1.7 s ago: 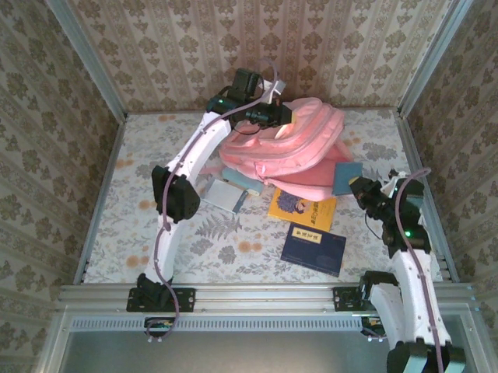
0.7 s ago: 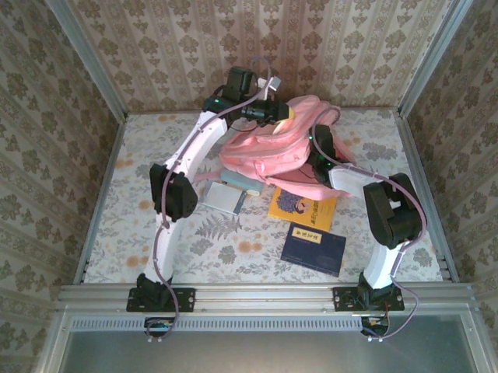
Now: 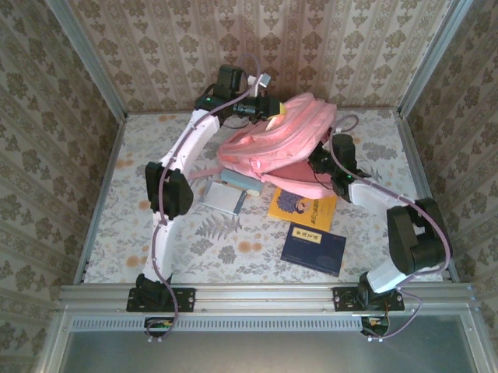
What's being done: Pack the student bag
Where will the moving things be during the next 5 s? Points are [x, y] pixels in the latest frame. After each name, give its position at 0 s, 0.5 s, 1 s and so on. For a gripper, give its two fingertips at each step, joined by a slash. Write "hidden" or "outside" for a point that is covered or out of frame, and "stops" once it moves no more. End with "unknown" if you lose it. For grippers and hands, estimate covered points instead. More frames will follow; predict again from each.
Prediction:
navy blue book: [314, 249] [314, 249] [313, 249] [312, 249] [311, 249] [307, 247] [301, 242] [294, 234] [288, 229] [281, 224] [278, 215]
robot's left gripper: [284, 112]/[284, 112] [281, 119]/[285, 117] [269, 168]/[282, 168] [263, 235]/[277, 238] [273, 236]/[287, 238] [281, 237]/[293, 239] [276, 237]/[288, 239] [241, 236]/[257, 230] [254, 226]/[262, 217] [260, 217]/[260, 216] [236, 177]/[237, 176]
robot's right gripper: [292, 138]/[304, 152] [317, 174]/[334, 185] [332, 221]/[351, 235] [323, 241]/[342, 255] [323, 242]/[344, 255] [319, 240]/[333, 250] [319, 241]/[321, 242] [307, 236]/[308, 237] [302, 234]/[303, 235] [301, 230]/[306, 238] [297, 194]/[316, 204]

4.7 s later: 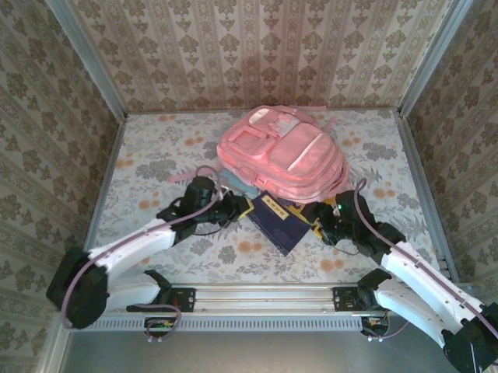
navy blue book: [279, 222] [277, 211] [276, 199] [299, 180] [350, 162] [366, 184] [363, 189] [363, 188] [364, 188] [350, 177] [331, 162]
robot's left gripper: [251, 207]/[252, 206] [240, 174]/[241, 173] [250, 169]/[250, 169] [249, 170]/[251, 170] [266, 150]/[279, 150] [286, 147]/[303, 148] [302, 159]/[314, 159] [310, 162]/[319, 162] [315, 159]/[315, 159] [295, 120]/[295, 120] [296, 120]/[296, 120]
robot's right gripper: [301, 213]/[312, 227] [290, 183]/[308, 187] [281, 170]/[292, 176] [278, 179]/[279, 180] [362, 156]/[363, 159] [376, 181]/[377, 184] [369, 185]/[370, 188] [364, 186]/[365, 188] [370, 186]/[371, 188] [371, 176]/[372, 178] [330, 150]/[331, 152]

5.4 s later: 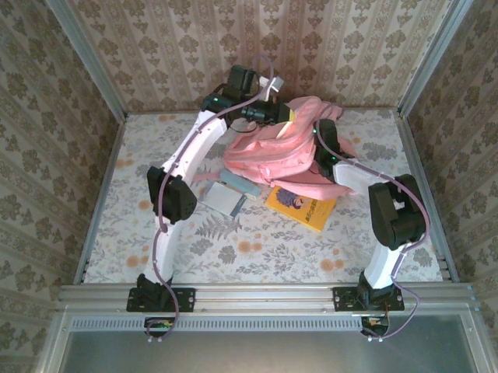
robot's left gripper: [294, 119]/[294, 119] [287, 114]/[287, 114] [285, 118]/[285, 118] [247, 128]/[259, 124] [208, 176]/[219, 164] [219, 178]/[228, 167] [221, 182]/[228, 173] [222, 178]/[227, 170] [215, 170]/[220, 162] [226, 172]/[231, 164] [230, 174]/[236, 166]
robot's right gripper: [286, 131]/[291, 140] [296, 130]/[308, 144] [327, 142]/[339, 157] [326, 155]/[342, 167] [300, 173]/[319, 178] [303, 178]/[322, 184] [303, 181]/[322, 187] [302, 182]/[321, 189] [282, 182]/[304, 188] [258, 181]/[274, 188] [238, 188]/[249, 195]

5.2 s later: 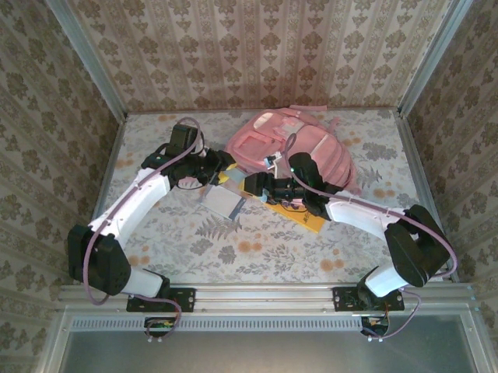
pink backpack: [289, 157] [289, 157] [289, 157] [289, 157] [289, 157] [289, 157] [290, 153] [288, 150] [283, 148] [277, 145] [275, 146]
light blue pencil case: [247, 185] [250, 180] [314, 165] [342, 161] [347, 164] [352, 168] [365, 174] [330, 167] hidden hidden hidden
robot's left gripper: [231, 174]/[236, 166] [235, 173]/[243, 162] [260, 134]/[277, 128] [301, 160]/[316, 161] [315, 160]/[322, 161] [318, 163]/[318, 163] [307, 134]/[307, 134] [297, 118]/[297, 118] [295, 114]/[295, 114] [280, 104]/[280, 104] [277, 105]/[278, 105]
robot's right gripper: [239, 187]/[248, 193] [248, 188]/[254, 191] [311, 164]/[318, 170] [339, 174]/[348, 182] [341, 176]/[350, 184] [342, 176]/[350, 184] [355, 184]/[364, 193] [326, 174]/[333, 182] [296, 158]/[300, 166] [259, 139]/[272, 155] [264, 143]/[278, 158]

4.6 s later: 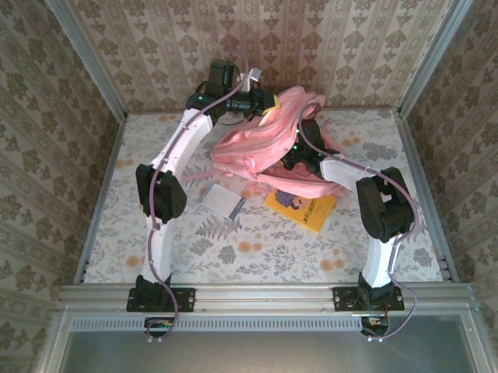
pink backpack: [276, 145] [274, 146] [272, 149] [269, 152] [264, 153] [266, 153] [267, 153] [272, 152] stops
white notepad with blue edge: [223, 201] [222, 204] [221, 207] [219, 212] [219, 212] [219, 212] [219, 212] [219, 212] [218, 212] [216, 211] [214, 210]
robot's left gripper: [280, 105]/[280, 105] [275, 103]/[276, 103] [271, 114]/[271, 114] [272, 121]/[273, 121] [248, 140]/[259, 137] [189, 192]/[200, 179] [195, 189]/[205, 177] [204, 195]/[214, 183] stops
robot's right gripper: [260, 140]/[274, 156] [266, 145]/[281, 160] [296, 159]/[316, 171] [321, 171]/[340, 182] [273, 193]/[294, 191] [223, 211]/[244, 204] [229, 217]/[248, 225] [225, 209]/[240, 222] [223, 207]/[236, 220] [222, 208]/[235, 220] [218, 203]/[230, 215]

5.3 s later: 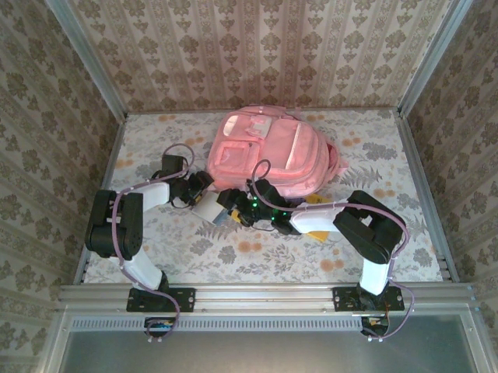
white notepad with blue edge: [212, 208] [208, 200] [208, 201] [208, 203] [211, 206] [236, 186] [318, 171] [362, 178] [361, 188] [360, 188] [351, 181]
robot's left gripper: [202, 195]/[212, 184] [201, 195]/[211, 184] [201, 195]/[210, 184] [202, 197]/[212, 185] [200, 199]/[209, 187] [180, 172]/[192, 159] [257, 143]/[274, 141] [293, 149]/[306, 149] [299, 148]/[306, 147] [306, 154]/[306, 154] [285, 131]/[285, 130]
robot's right gripper: [216, 201]/[228, 213] [206, 189]/[218, 201] [198, 181]/[209, 193] [199, 193]/[212, 205] [212, 203]/[215, 206] [216, 194]/[218, 195] [336, 155]/[338, 158] [365, 179]/[367, 182] [360, 186]/[362, 189] [359, 185]/[361, 188] [358, 179]/[361, 181]

